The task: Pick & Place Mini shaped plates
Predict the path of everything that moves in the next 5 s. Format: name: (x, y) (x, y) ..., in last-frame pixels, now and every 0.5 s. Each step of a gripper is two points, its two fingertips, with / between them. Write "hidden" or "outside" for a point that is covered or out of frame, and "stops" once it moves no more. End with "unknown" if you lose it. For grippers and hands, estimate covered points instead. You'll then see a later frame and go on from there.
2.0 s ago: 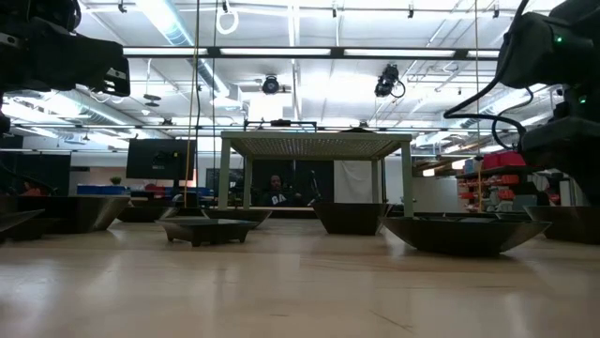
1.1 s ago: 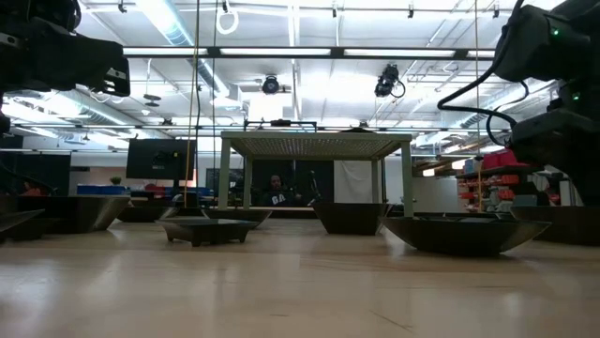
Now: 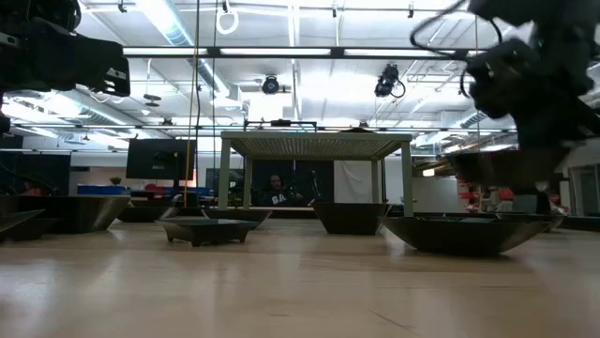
black rectangular dish: (508, 166) (398, 92) (330, 72) (274, 60) (281, 76) (298, 89) (295, 66) (278, 53) (275, 82) (276, 119) (279, 128)
robot's right gripper: (526, 163)/(526, 164) (414, 101)/(414, 102) (328, 62)/(328, 63) (286, 70)/(286, 70) (295, 84)/(296, 84) (314, 99)/(314, 100) (306, 73)/(306, 74) (290, 58)/(290, 59) (283, 90)/(283, 90) (290, 126)/(290, 126) (294, 134)/(294, 134)

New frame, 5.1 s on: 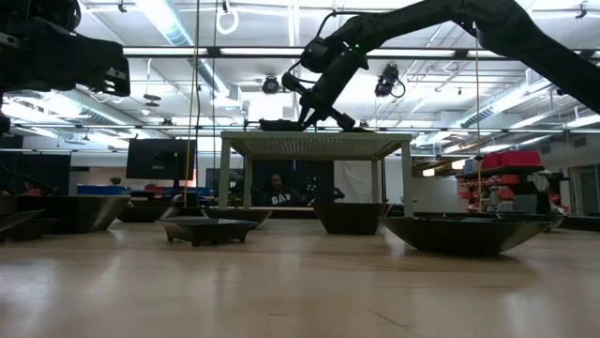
robot's right gripper: (294, 134)/(294, 134) (295, 134)/(295, 134) (294, 141)/(295, 141) (295, 142)/(296, 142) (294, 141)/(296, 142) (291, 138)/(297, 143) (302, 123)/(310, 129) (326, 110)/(334, 114) (364, 109)/(371, 111) (427, 120)/(434, 123) (478, 138)/(488, 139)

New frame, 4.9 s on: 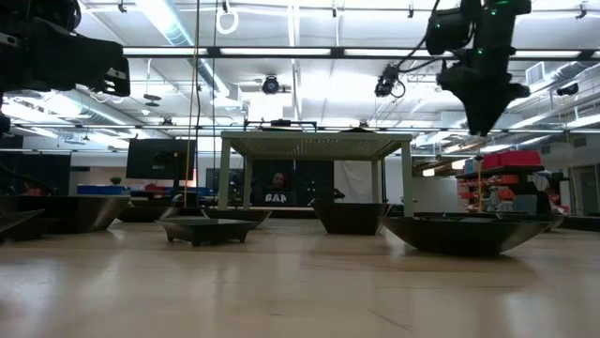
robot's right gripper: (474, 135)/(483, 136) (507, 151)/(523, 151) (537, 172)/(552, 170) (534, 173)/(553, 171) (533, 171)/(554, 169) (518, 174)/(533, 174) (523, 178)/(530, 176) (537, 198)/(537, 190) (529, 215)/(529, 205) (535, 222)/(535, 210) (530, 220)/(530, 212)

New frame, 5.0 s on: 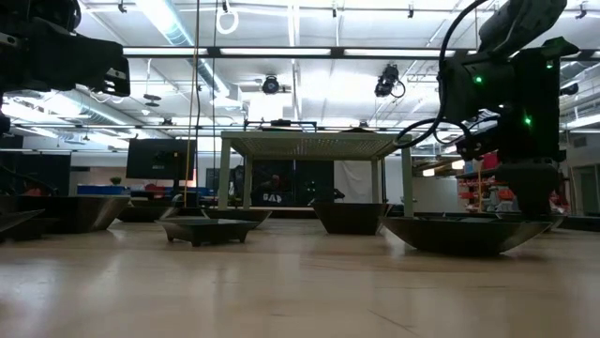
small black round bowl: (531, 223) (531, 223) (531, 223) (531, 223) (535, 222) (544, 218) (551, 217) (553, 220) stops
robot's right gripper: (530, 220)/(530, 212) (538, 222)/(539, 211) (556, 220)/(552, 208) (559, 231)/(554, 217) (559, 233)/(555, 220) (560, 230)/(558, 224) (560, 227)/(559, 224) (551, 216)/(550, 214) (551, 214)/(550, 211) (558, 195)/(556, 193) (592, 207)/(575, 199)

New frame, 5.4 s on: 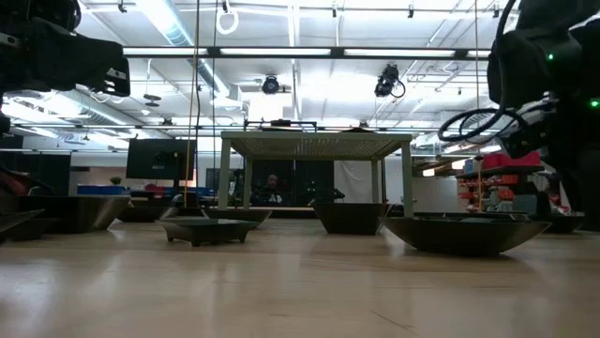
small black round bowl: (553, 223) (553, 223) (553, 223) (555, 223) (556, 223) (557, 223) (559, 222) (561, 222) (539, 197) (500, 155) (442, 107)
robot's right gripper: (598, 219)/(581, 209) (592, 232)/(578, 221) (582, 235)/(568, 224) (570, 218)/(557, 209) (569, 226)/(558, 214) (569, 230)/(563, 219) (565, 226)/(564, 223) (565, 224)/(565, 223) (536, 202)/(536, 202) (497, 156)/(497, 156) (438, 105)/(438, 105)

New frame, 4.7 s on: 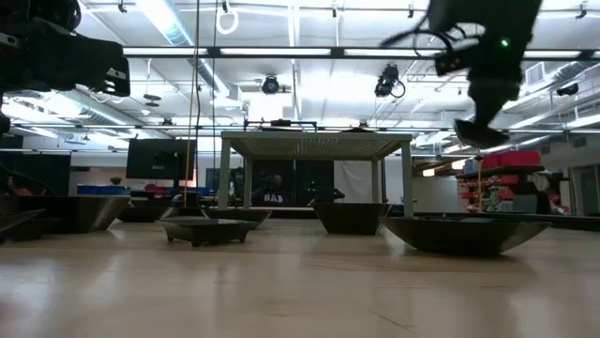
small black round bowl: (481, 134) (419, 92) (375, 74) (356, 93) (352, 119) (350, 129) (345, 133) (345, 134) (347, 135) stops
robot's right gripper: (475, 132)/(475, 132) (414, 88)/(414, 88) (379, 73)/(379, 73) (366, 97)/(366, 97) (359, 125)/(359, 125) (354, 129)/(354, 129) (349, 137)/(349, 137) (349, 137)/(349, 137) (350, 139)/(349, 137) (351, 136)/(349, 132) (359, 124)/(356, 117)

